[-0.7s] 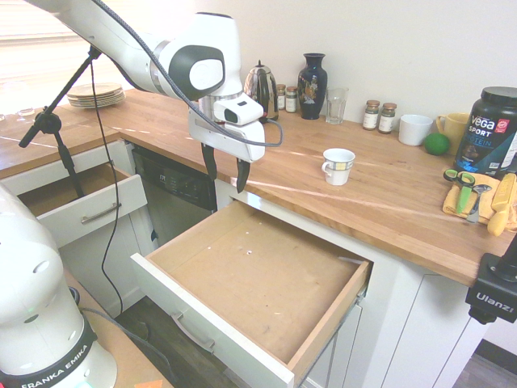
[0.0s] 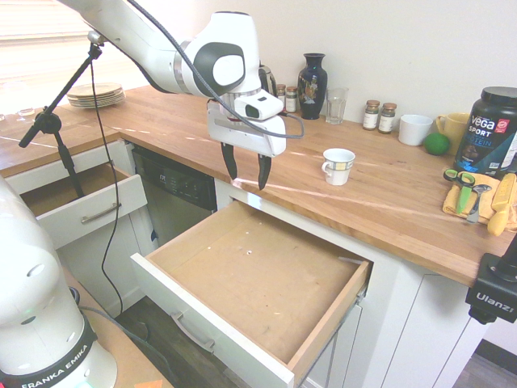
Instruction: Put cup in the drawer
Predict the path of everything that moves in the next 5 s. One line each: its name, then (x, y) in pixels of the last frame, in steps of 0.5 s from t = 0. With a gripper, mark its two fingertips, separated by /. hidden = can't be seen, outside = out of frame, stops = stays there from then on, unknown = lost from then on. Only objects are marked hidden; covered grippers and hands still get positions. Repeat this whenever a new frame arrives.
gripper: (266, 185)/(240, 176) (297, 163)/(271, 157) (310, 146)/(285, 139) (329, 140)/(305, 133) (333, 154)/(309, 146) (333, 169)/(310, 161) (331, 177)/(309, 168) (331, 177)/(309, 168) (330, 176)/(311, 168) (324, 174)/(317, 171) (320, 170)/(320, 170)

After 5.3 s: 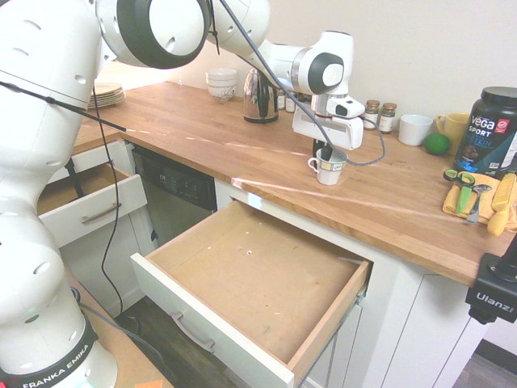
white patterned cup: (330, 166) (329, 157) (316, 147) (292, 163) (275, 191) (271, 219) (271, 248) (274, 259) (272, 269) (271, 274) (272, 274)
gripper: (320, 170)/(320, 170) (319, 162)/(319, 162) (308, 149)/(308, 149) (282, 166)/(282, 166) (264, 192)/(264, 192) (262, 220)/(262, 220) (263, 247)/(263, 247) (265, 259)/(265, 259) (264, 269)/(264, 269) (262, 274)/(262, 274) (265, 275)/(262, 274)

